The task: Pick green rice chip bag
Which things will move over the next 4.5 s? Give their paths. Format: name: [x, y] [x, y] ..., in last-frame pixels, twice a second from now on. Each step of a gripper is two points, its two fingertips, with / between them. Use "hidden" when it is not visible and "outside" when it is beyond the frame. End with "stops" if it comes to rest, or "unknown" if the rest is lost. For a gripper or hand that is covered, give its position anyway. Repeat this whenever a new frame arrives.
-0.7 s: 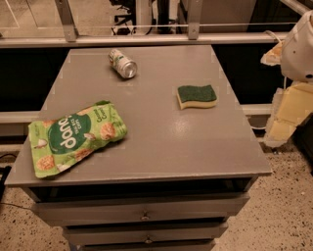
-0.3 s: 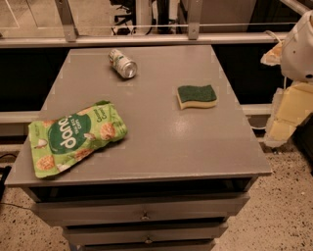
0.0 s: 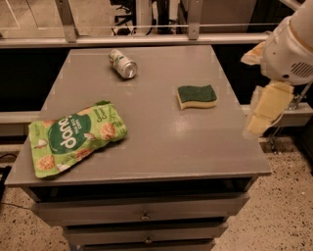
robot gripper: [243, 60]/[248, 137] [201, 62]/[205, 133] [175, 64]/[178, 133] [154, 64]/[157, 133] [130, 60]/[130, 127] [118, 69]/[122, 133] [107, 77]/[114, 138] [98, 88]/[106, 143] [95, 98]/[101, 141] [93, 104]/[98, 137]

